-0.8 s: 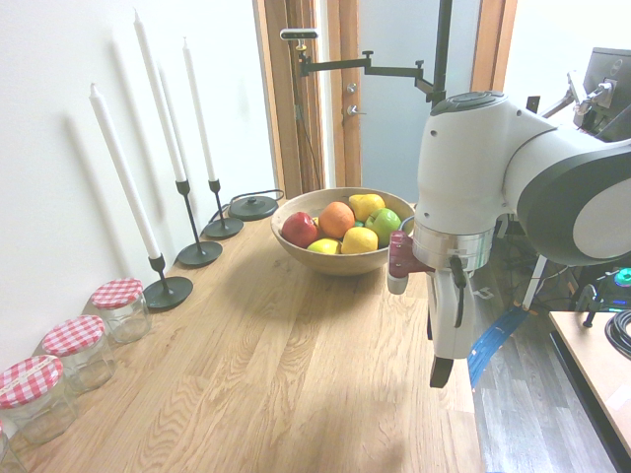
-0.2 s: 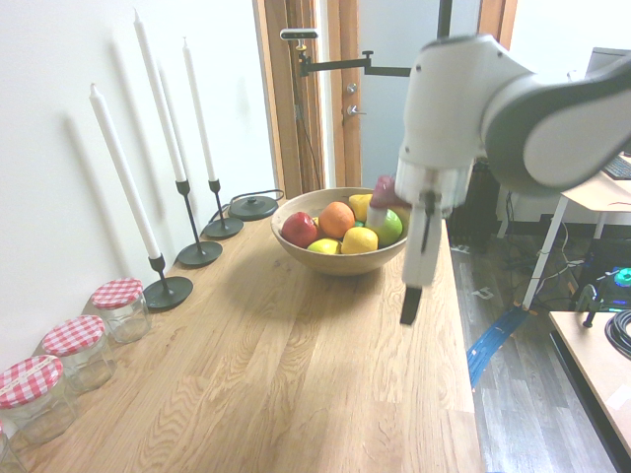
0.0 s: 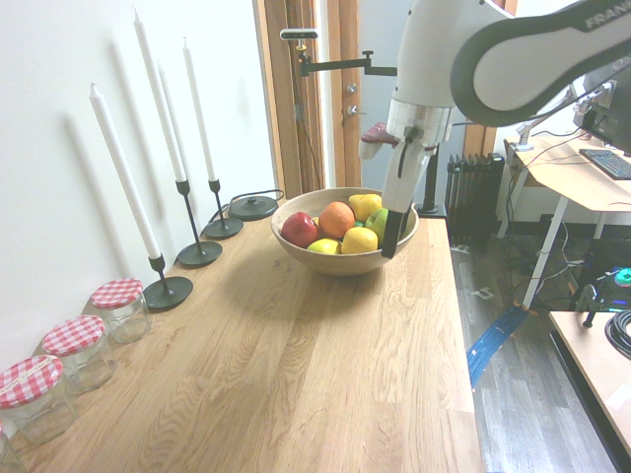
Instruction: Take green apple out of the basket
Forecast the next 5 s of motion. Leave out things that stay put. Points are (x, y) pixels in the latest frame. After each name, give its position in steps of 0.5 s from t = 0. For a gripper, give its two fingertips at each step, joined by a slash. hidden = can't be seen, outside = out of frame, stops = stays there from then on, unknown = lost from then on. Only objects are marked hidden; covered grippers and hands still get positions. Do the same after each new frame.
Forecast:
gripper: (399, 234)/(390, 258) (392, 207)/(377, 223) (395, 200)/(378, 212) (386, 204)/(370, 217) (385, 208)/(368, 221) (380, 210)/(369, 218) (377, 212)/(372, 216) (374, 213)/(374, 213) (376, 211)/(375, 212) (373, 195)/(367, 200) (385, 202)/(371, 213)

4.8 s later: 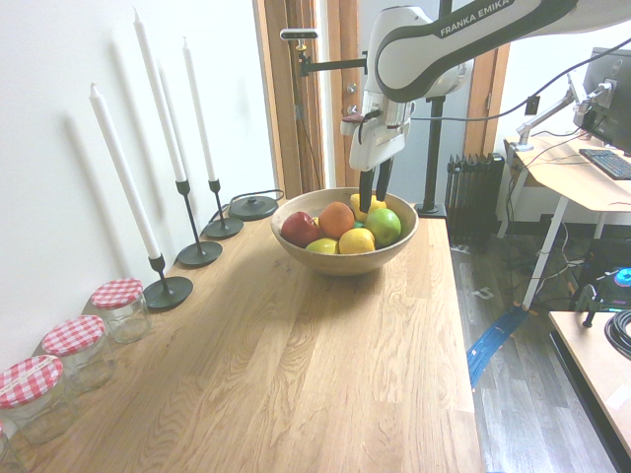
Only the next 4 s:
green apple: (383, 227) (382, 228) (381, 229) (381, 229) (381, 229) (365, 245) (339, 273) (313, 300) (313, 342)
gripper: (376, 197)/(367, 203) (392, 206)/(376, 218) (392, 218)/(376, 230) (383, 226)/(368, 239) (383, 226)/(369, 238) (372, 192)/(359, 202) (331, 196)/(317, 213) (306, 277)/(293, 307) (310, 333)/(299, 369)

